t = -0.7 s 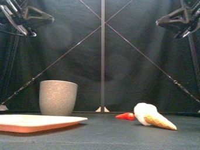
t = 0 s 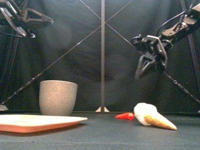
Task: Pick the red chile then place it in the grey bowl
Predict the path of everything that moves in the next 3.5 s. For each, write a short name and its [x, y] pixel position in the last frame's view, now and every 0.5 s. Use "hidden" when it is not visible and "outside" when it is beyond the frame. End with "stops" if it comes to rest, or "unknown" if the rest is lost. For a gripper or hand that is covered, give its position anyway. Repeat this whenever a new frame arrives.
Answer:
red chile: [126, 116] [126, 116] [126, 116] [123, 116] [119, 117] [123, 117] [125, 117] [127, 117]
robot's right gripper: [143, 59] [128, 79] [125, 84] [126, 89] [122, 84] [120, 82] [121, 85] [125, 87]

